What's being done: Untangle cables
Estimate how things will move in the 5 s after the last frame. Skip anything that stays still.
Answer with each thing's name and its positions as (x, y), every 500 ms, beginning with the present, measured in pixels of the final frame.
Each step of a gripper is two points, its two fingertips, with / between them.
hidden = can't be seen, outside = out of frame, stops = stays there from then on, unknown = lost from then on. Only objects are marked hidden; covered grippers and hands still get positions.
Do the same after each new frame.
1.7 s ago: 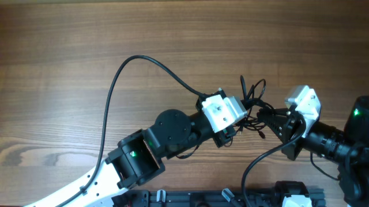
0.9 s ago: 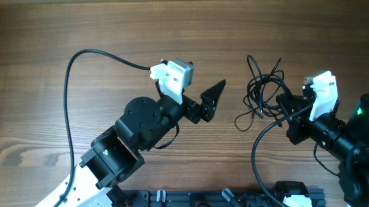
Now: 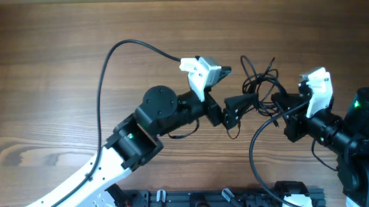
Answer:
tangled black cable bundle: (261, 93) (257, 95) (255, 99) (250, 101) (244, 100) (242, 97) (244, 82) (247, 82) (251, 77) (241, 76) (234, 76)
robot's left gripper: (232, 69)/(257, 95) (244, 68)/(266, 88) (248, 73)/(267, 93) (254, 78)/(261, 86) (253, 77)/(253, 77) (235, 66)/(235, 66) (200, 47)/(200, 47) (165, 50)/(166, 46) (171, 66)/(178, 59) (206, 79)/(217, 82) (217, 79)/(228, 81)
robot's right gripper: (273, 96)/(274, 96) (270, 99)/(271, 99) (268, 98)/(269, 98) (261, 103)/(262, 103) (260, 99)/(260, 99) (257, 95)/(258, 95) (264, 93)/(265, 92) (267, 93)/(267, 92) (270, 82)/(270, 81) (258, 79)/(259, 78) (250, 81)/(250, 80)

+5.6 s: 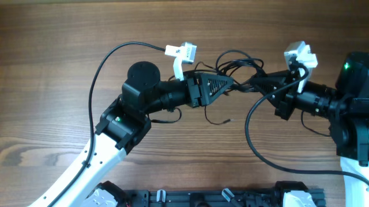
tangled black cable bundle: (235, 75) (236, 69) (235, 71) (234, 72) (234, 72) (239, 71) (229, 75) (231, 75) (230, 74) (227, 72) (226, 72)
robot's left gripper: (222, 80)/(232, 81) (227, 85)/(238, 85) (229, 82)/(238, 81) (240, 88)/(250, 90) (239, 80)/(243, 80) (240, 74)/(240, 74) (230, 78)/(230, 78) (231, 77)/(232, 77) (236, 80)/(237, 80) (231, 77)/(231, 78) (215, 71)/(215, 70)
robot's right gripper: (252, 79)/(252, 78) (255, 73)/(255, 73) (252, 77)/(253, 76) (252, 77)/(252, 77) (251, 81)/(251, 80) (245, 90)/(257, 78) (250, 86)/(268, 75) (252, 85)/(266, 75) (253, 84)/(262, 77) (256, 83)/(256, 83) (260, 80)/(261, 80)

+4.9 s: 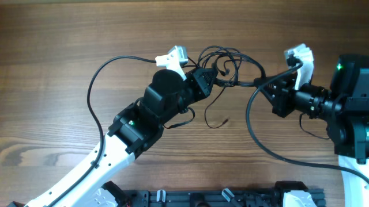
tangled black cable bundle: (225, 71) (225, 72) (202, 69) (205, 74) (221, 87) (226, 90) (226, 90) (221, 88) (222, 91) (229, 97) (255, 78)
robot's left gripper: (214, 70)/(214, 70) (217, 72)/(217, 72) (196, 65)/(196, 65) (202, 71)/(202, 71) (227, 88)/(227, 88) (231, 91)/(232, 92) (228, 88)/(228, 88) (221, 88)/(221, 88) (229, 92)/(229, 92) (226, 86)/(247, 107) (178, 85)/(209, 85)
robot's right gripper: (257, 81)/(257, 81) (275, 86)/(276, 86) (263, 86)/(289, 87) (250, 85)/(274, 74) (249, 78)/(275, 67) (296, 75)/(329, 92) (285, 78)/(319, 88) (254, 87)/(282, 80) (241, 97)/(260, 77) (248, 86)/(249, 86) (265, 69)/(266, 69)

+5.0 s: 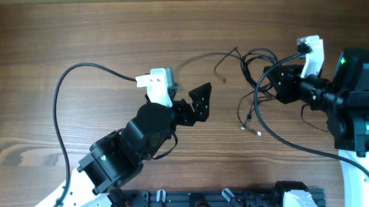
tangled black cable bundle: (255, 78) (255, 72) (248, 59) (236, 63) (235, 67) (234, 68) (233, 68) (233, 69) (231, 70) (250, 67) (251, 61)
robot's left gripper: (178, 85)/(209, 85) (191, 84)/(221, 86) (205, 80)/(231, 82) (219, 79)/(242, 80) (222, 80)/(239, 81) (229, 78)/(236, 78) (233, 78)/(233, 78) (229, 73)/(229, 73) (226, 70)/(226, 70) (215, 69)/(234, 79) (217, 78)/(234, 69)
robot's right gripper: (265, 69)/(266, 69) (267, 62)/(267, 62) (259, 52)/(259, 51) (251, 58)/(251, 57) (249, 61)/(249, 61) (247, 67)/(247, 66) (247, 67)/(247, 67) (246, 70)/(246, 69) (249, 67)/(249, 66) (256, 62)/(256, 62) (265, 40)/(265, 40)

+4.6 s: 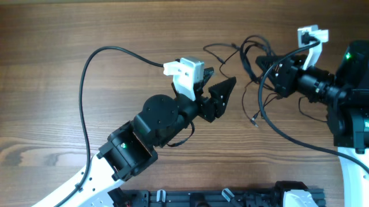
tangled black cable bundle: (254, 66) (250, 59) (246, 53) (242, 46) (236, 49) (233, 51) (231, 51) (229, 49) (223, 52) (217, 51) (213, 84)
robot's left gripper: (214, 70)/(234, 79) (221, 81)/(235, 67) (240, 85)/(245, 65) (249, 79)/(251, 61) (238, 69)/(237, 50) (238, 65)/(238, 54) (241, 68)/(240, 54) (244, 70)/(244, 56) (244, 67)/(243, 58) (240, 57)/(240, 57) (217, 85)/(217, 85)
robot's right gripper: (258, 58)/(258, 58) (266, 38)/(266, 38) (265, 32)/(266, 32) (253, 33)/(253, 33) (248, 36)/(248, 36) (239, 41)/(240, 41) (240, 39)/(241, 39) (240, 39)/(240, 39) (236, 47)/(236, 47) (233, 52)/(237, 48) (235, 51)/(245, 46)

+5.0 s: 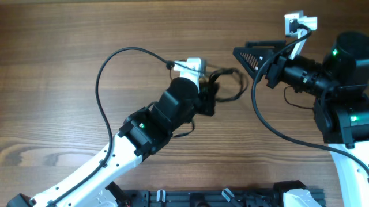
tangled black cable bundle: (213, 84) (188, 113) (196, 104) (203, 97) (218, 101) (223, 114) (213, 90) (204, 76) (209, 82) (217, 87) (220, 81)
robot's left gripper: (217, 85)/(217, 85) (186, 119)/(186, 119) (179, 123)/(179, 123) (200, 104)/(200, 104) (217, 113)/(217, 113) (216, 119)/(216, 119) (206, 82)/(206, 82) (196, 67)/(196, 67) (196, 68)/(196, 68) (212, 76)/(212, 76) (204, 65)/(205, 65)
robot's right gripper: (235, 51)/(245, 46) (239, 52)/(251, 49) (231, 81)/(254, 66) (215, 96)/(231, 73) (213, 77)/(234, 61) (226, 64)/(253, 65) (219, 86)/(243, 77) (220, 90)/(245, 82) (228, 97)/(252, 72) (235, 89)/(244, 79) (253, 77)/(253, 77)

